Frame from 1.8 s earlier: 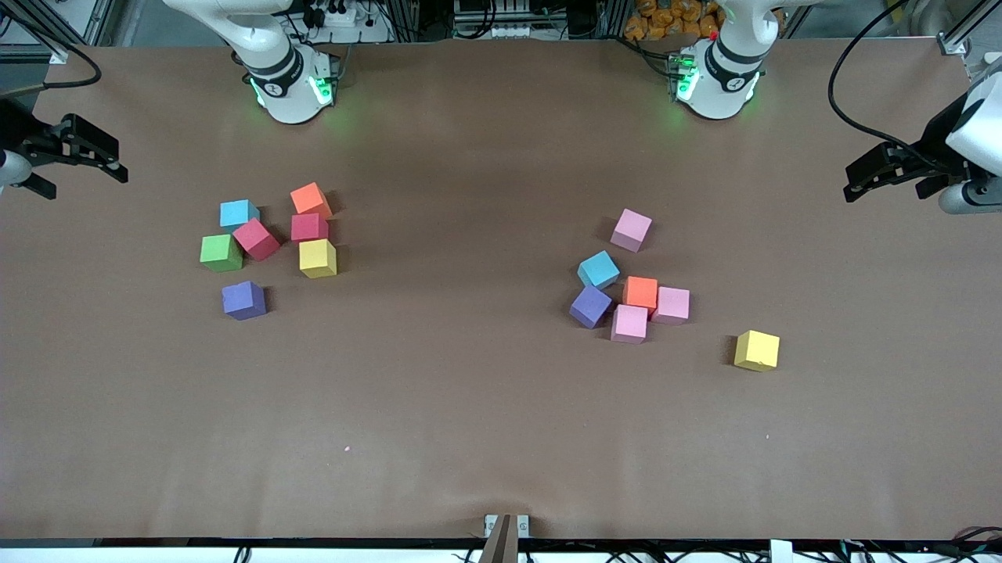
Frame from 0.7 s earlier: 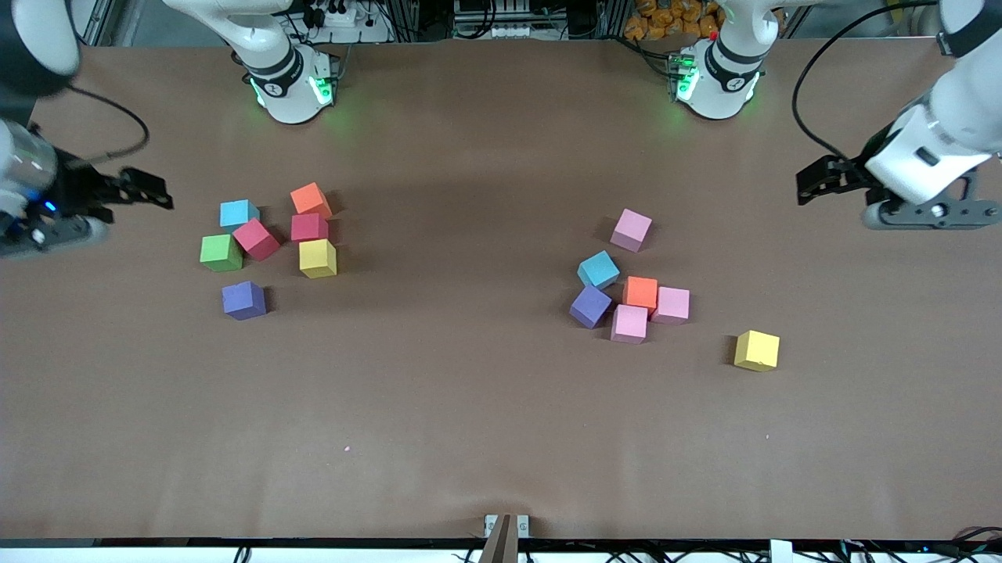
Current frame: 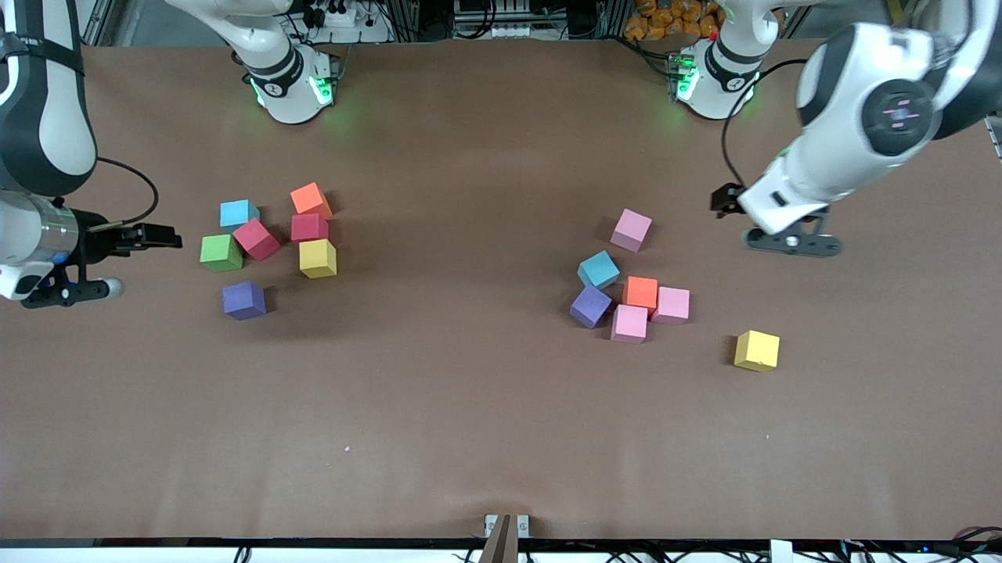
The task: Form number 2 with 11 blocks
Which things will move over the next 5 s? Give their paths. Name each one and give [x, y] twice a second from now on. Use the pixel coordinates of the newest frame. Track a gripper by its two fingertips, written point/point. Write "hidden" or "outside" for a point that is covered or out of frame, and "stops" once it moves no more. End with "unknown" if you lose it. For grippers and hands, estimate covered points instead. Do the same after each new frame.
pink block: [631, 230] [631, 230] [631, 230] [631, 230] [631, 230] hidden hidden hidden hidden hidden [545, 176]
robot's left gripper: [721, 215]/[775, 221] [674, 217]/[721, 226] [637, 208]/[679, 221] [625, 210]/[665, 223] [614, 216]/[653, 228] [613, 217]/[651, 229] [612, 219]/[650, 231] [613, 219]/[648, 230] [618, 220]/[643, 227] [581, 200]/[604, 201] [528, 164]/[552, 163]
robot's right gripper: [131, 250]/[179, 242] [153, 249]/[200, 237] [176, 260]/[226, 240] [192, 275]/[237, 256] [196, 286]/[240, 269] [223, 267]/[264, 250] [249, 236]/[288, 219] [266, 237]/[304, 221] [280, 238]/[317, 224] [285, 234]/[321, 224] [294, 231]/[317, 225]

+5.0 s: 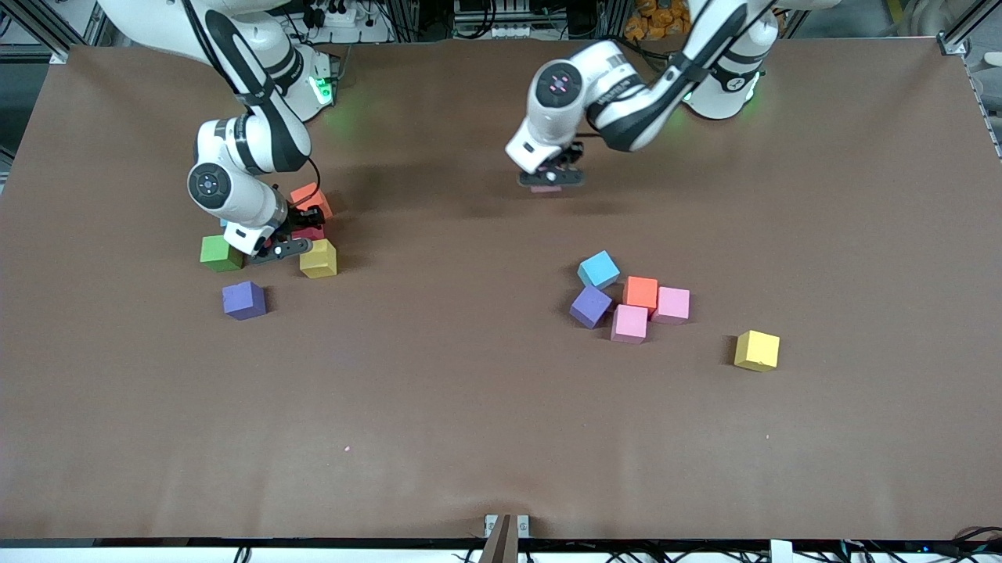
pink block: [546, 177] [526, 167] [509, 159] stops
crimson block: [308, 230] [306, 228] [305, 227] [315, 227] [326, 230] [330, 228] [346, 220] [363, 211] [397, 186] [426, 171] [448, 167]
robot's left gripper: [533, 167]/[556, 166] [497, 146]/[519, 144] [496, 151]/[519, 149] [490, 148]/[512, 147] [491, 155]/[513, 155] [485, 157]/[518, 156] [486, 171]/[524, 165] [528, 208]/[569, 193] [580, 248]/[624, 236] [614, 279]/[662, 274] [631, 316]/[679, 316]
robot's right gripper: [294, 232]/[317, 225] [285, 221]/[308, 211] [286, 229]/[303, 209] [296, 237]/[306, 213] [315, 239]/[320, 214] [321, 240]/[323, 215] [330, 236]/[331, 212] [358, 224]/[355, 200] [396, 199]/[393, 177] [423, 180]/[419, 159] [451, 178]/[447, 157]

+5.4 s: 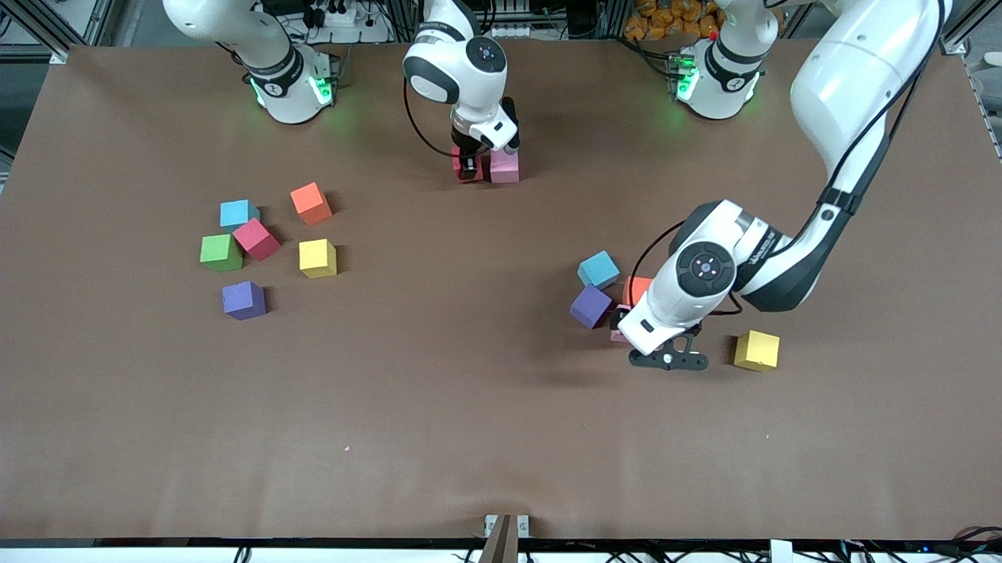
robot's left gripper: [625, 332]/[671, 335] [616, 334]/[660, 337] [611, 328]/[654, 331] [614, 319]/[654, 323] [623, 320]/[652, 322] [628, 304]/[658, 303] [633, 294]/[664, 293] [638, 286]/[669, 283] [624, 257]/[656, 254] [618, 242]/[647, 235] [595, 235]/[619, 219]
robot's right gripper: [463, 177]/[461, 157] [464, 179]/[463, 158] [468, 181]/[467, 161] [469, 182]/[468, 161] [471, 180]/[471, 160] [472, 183]/[473, 154] [476, 184]/[476, 151] [477, 181]/[477, 147] [474, 181]/[478, 147] [428, 222]/[446, 186] [317, 282]/[351, 253]

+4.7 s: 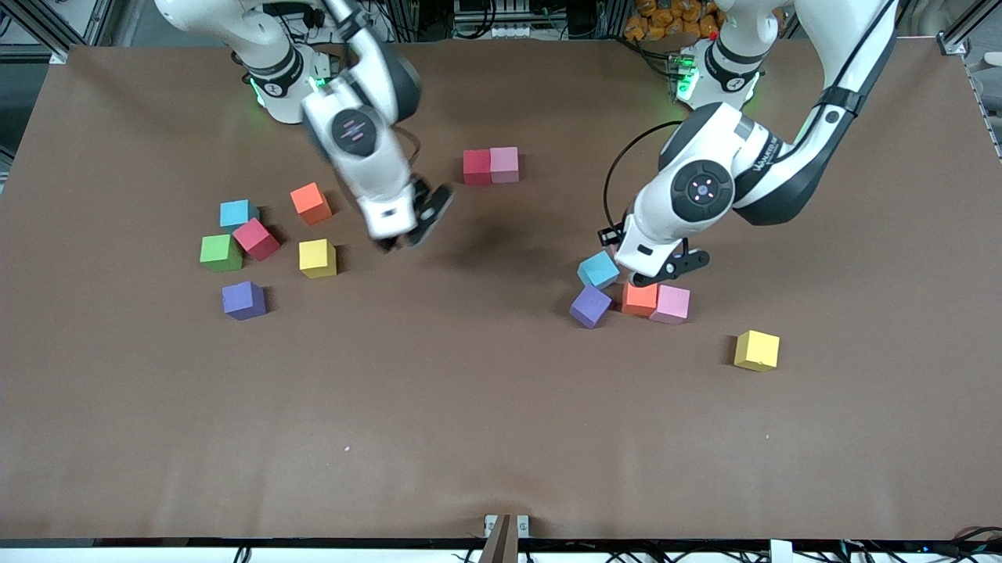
pink block: hidden hidden [583, 224] [565, 210] [551, 195] [545, 181] [544, 174] [543, 173] [539, 168] stops
yellow block: [318, 258] [318, 258] [318, 258] [318, 258] [318, 258] [318, 258] [318, 258] [321, 255] [340, 250] [359, 248] [366, 247]
robot's left gripper: [612, 240]/[639, 230] [585, 233]/[608, 215] [559, 223]/[576, 203] [544, 213]/[556, 193] [544, 206]/[549, 184] [534, 189]/[534, 167] [537, 186]/[535, 165] [537, 186]/[537, 166] [531, 179]/[531, 159] stops
robot's right gripper: [397, 245]/[421, 210] [280, 290]/[318, 266] [265, 283]/[306, 269] [283, 269]/[323, 262] [292, 266]/[331, 260] [295, 268]/[334, 262] [298, 267]/[334, 261] [305, 264]/[329, 261] [325, 259]/[350, 255] [345, 257]/[371, 253] [354, 254]/[379, 251]

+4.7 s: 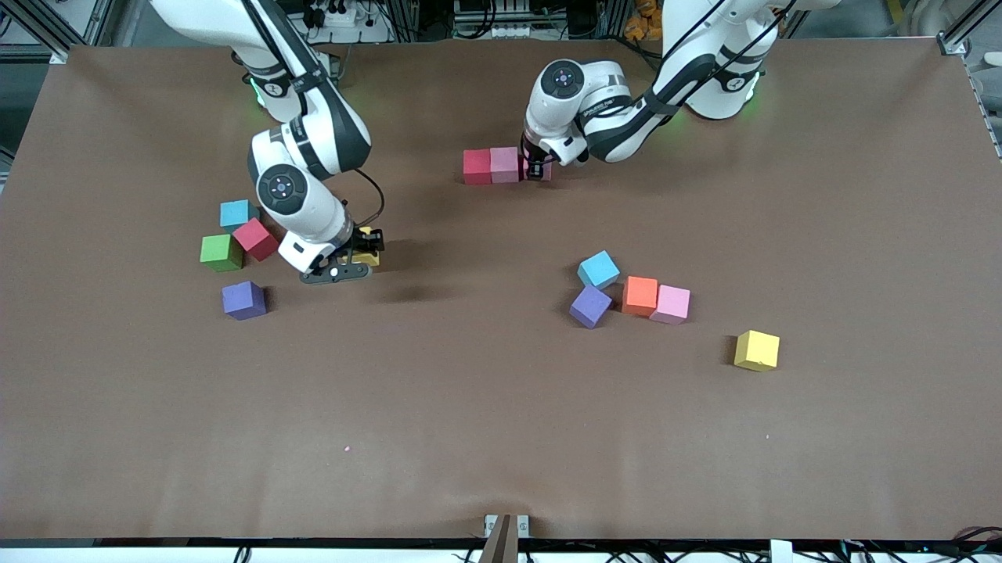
yellow block: [363, 247] [367, 246] [371, 246] [372, 245] [373, 245] [374, 244] [375, 244] [376, 244] [387, 244] [402, 245] [416, 246]
robot's left gripper: [530, 175]/[530, 155] [529, 183]/[528, 163] [527, 183]/[527, 162] [528, 183]/[527, 162] [527, 181]/[526, 160] [525, 181]/[524, 160] [525, 185]/[524, 153] [525, 188]/[522, 153] [522, 185]/[520, 149] [519, 189]/[517, 153] [523, 212]/[517, 174]
robot's right gripper: [348, 256]/[374, 253] [354, 254]/[379, 251] [355, 254]/[380, 252] [358, 253]/[383, 251] [358, 253]/[383, 251] [358, 253]/[384, 250] [360, 252]/[386, 250] [360, 252]/[386, 249] [370, 247]/[396, 246] [383, 246]/[409, 244] [402, 251]/[429, 250]

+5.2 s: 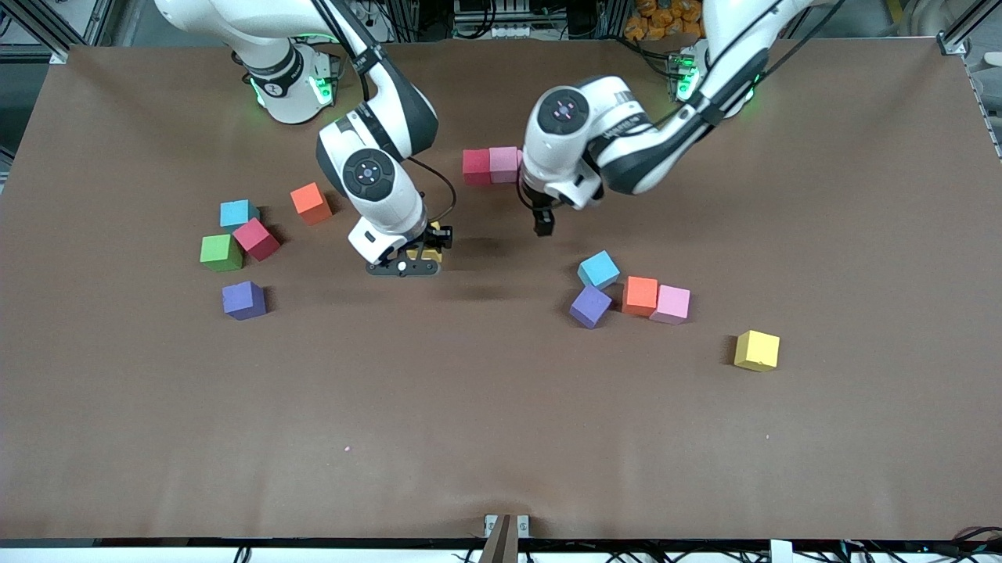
yellow block: [424, 246] [448, 233] hidden hidden hidden hidden hidden hidden hidden hidden [534, 189]
robot's left gripper: [540, 230]/[532, 191] [594, 270]/[584, 230] [623, 298]/[612, 256] [626, 298]/[616, 255] [625, 297]/[615, 254] [616, 291]/[609, 247] [599, 279]/[599, 235] [610, 293]/[627, 252] [631, 300]/[667, 272] [639, 300]/[681, 280] [609, 308]/[648, 288]
robot's right gripper: [412, 249]/[438, 249] [437, 234]/[463, 234] [492, 208]/[517, 208] [505, 210]/[530, 209] [517, 203]/[540, 201] [520, 199]/[543, 197] [520, 198]/[543, 196] [520, 197]/[542, 196] [522, 194]/[544, 192] [515, 192]/[551, 189] [515, 189]/[554, 185]

